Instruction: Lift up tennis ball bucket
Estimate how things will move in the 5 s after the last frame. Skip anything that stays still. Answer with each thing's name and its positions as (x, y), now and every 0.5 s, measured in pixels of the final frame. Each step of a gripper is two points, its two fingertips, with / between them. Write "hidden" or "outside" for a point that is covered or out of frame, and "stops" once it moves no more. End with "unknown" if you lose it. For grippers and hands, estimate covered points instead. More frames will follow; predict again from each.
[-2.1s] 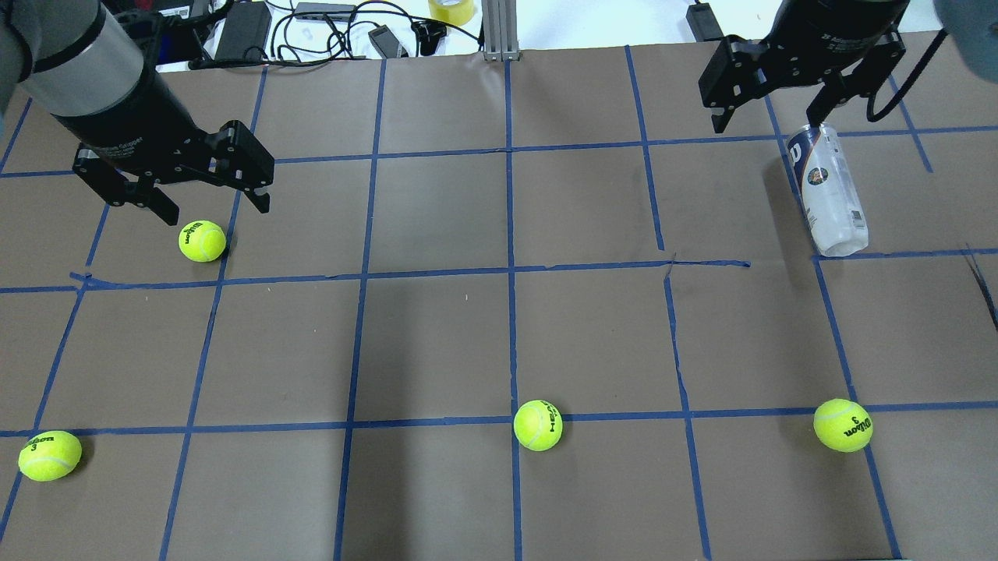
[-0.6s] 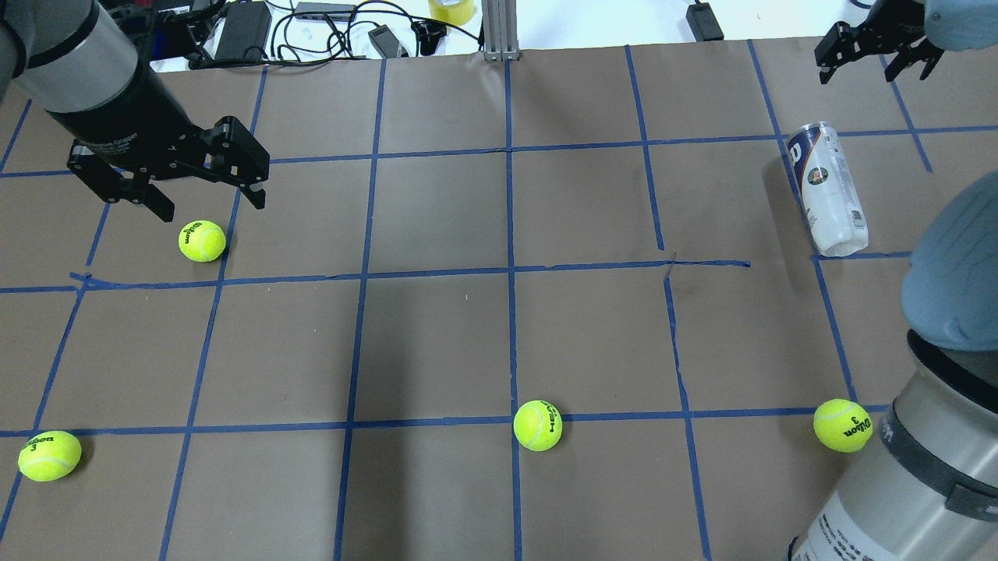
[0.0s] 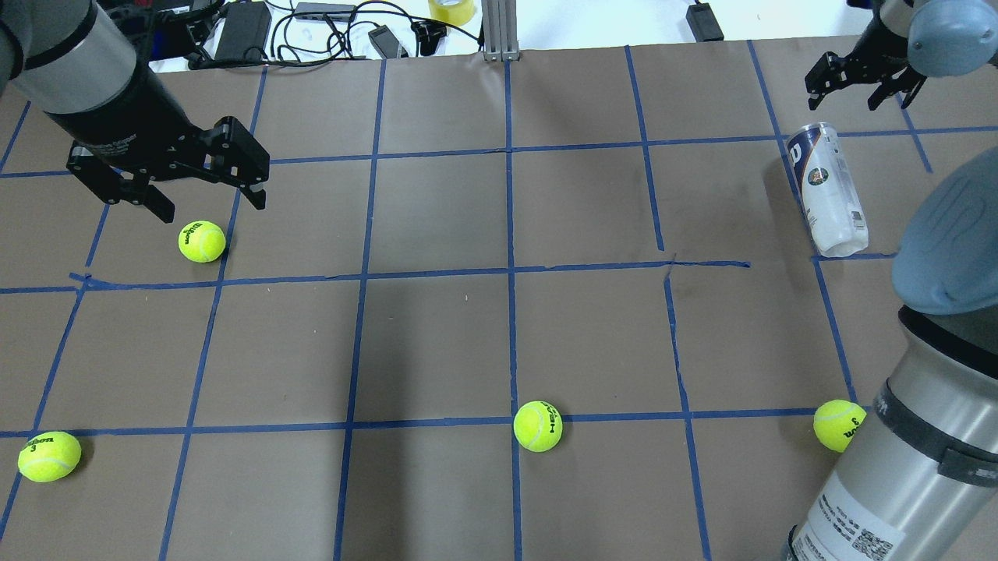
white and blue tennis ball can: (828, 190) (828, 190) (829, 190) (832, 185) (808, 167) (724, 158) (585, 185) (488, 209) (465, 211) (452, 212) (452, 212)
robot's left gripper: (177, 216)/(261, 203) (179, 216)/(262, 202) (178, 216)/(261, 203) (180, 215)/(263, 202) (181, 215)/(264, 202) (180, 215)/(263, 202) (168, 204)/(251, 189) (145, 192)/(229, 179) (140, 191)/(224, 177) (141, 184)/(224, 170) (165, 164)/(240, 149)
robot's right gripper: (805, 121)/(858, 123) (795, 141)/(845, 143) (787, 148)/(835, 149) (789, 143)/(830, 143) (759, 120)/(801, 114) (616, 139)/(650, 116) (473, 190)/(490, 155) (414, 224)/(424, 187) (396, 222)/(405, 176) (396, 214)/(408, 166) (483, 154)/(509, 111)

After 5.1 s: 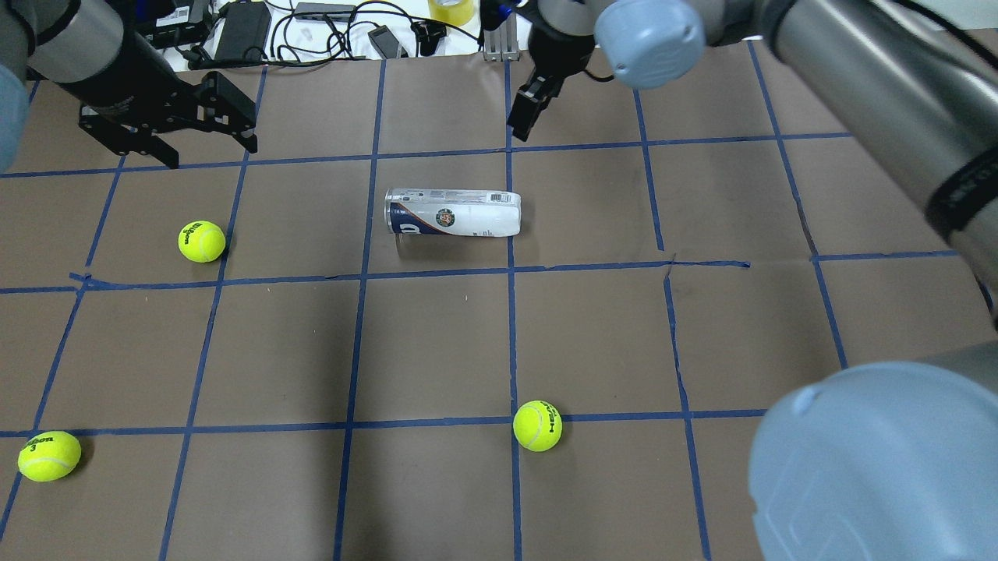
white and blue tennis ball can: (452, 212) (452, 212) (452, 212) (452, 212) (452, 212) (455, 206) (428, 175) (391, 135) (388, 135) (407, 163) (398, 157)
robot's left gripper: (181, 162)/(253, 146) (274, 147)/(326, 123) (343, 157)/(381, 131) (386, 184)/(416, 155) (396, 203)/(424, 174) (412, 189)/(420, 179) (396, 126)/(398, 123) (378, 76)/(382, 74) (400, 96)/(404, 96) (421, 123)/(424, 123) (420, 124)/(444, 124)
robot's right gripper: (519, 137)/(549, 96) (625, 104)/(682, 70) (665, 112)/(743, 86) (706, 145)/(798, 129) (717, 148)/(807, 142) (701, 169)/(785, 170) (697, 165)/(779, 165) (699, 154)/(782, 154) (698, 157)/(782, 156) (714, 156)/(800, 153) (707, 167)/(793, 162)

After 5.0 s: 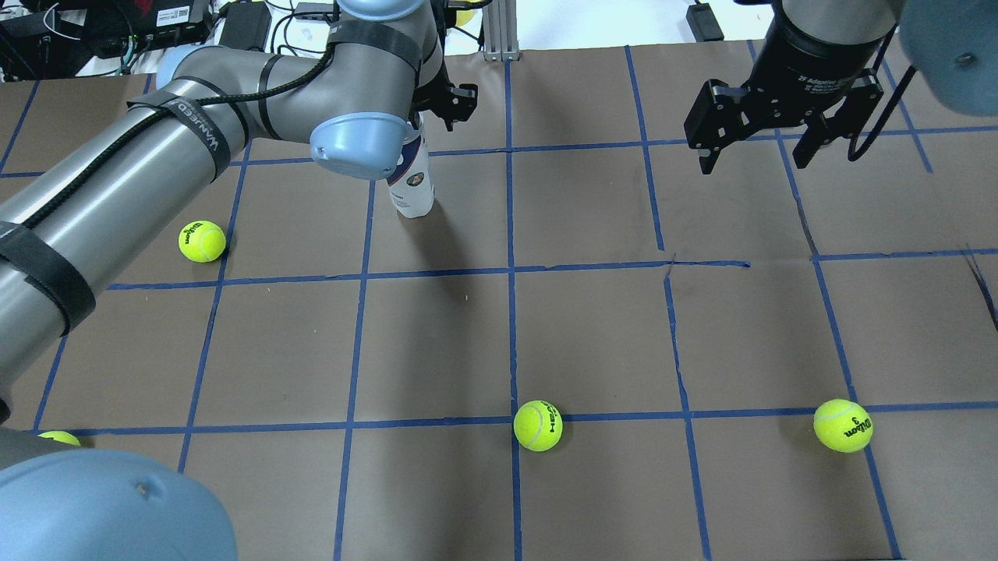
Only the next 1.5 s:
robot's left gripper: (421, 124)/(443, 125) (393, 107)/(456, 107) (283, 95)/(357, 89) (218, 136)/(298, 131)
robot's right gripper: (708, 167)/(794, 161) (696, 161)/(783, 154) (705, 144)/(793, 137) (707, 121)/(798, 114)

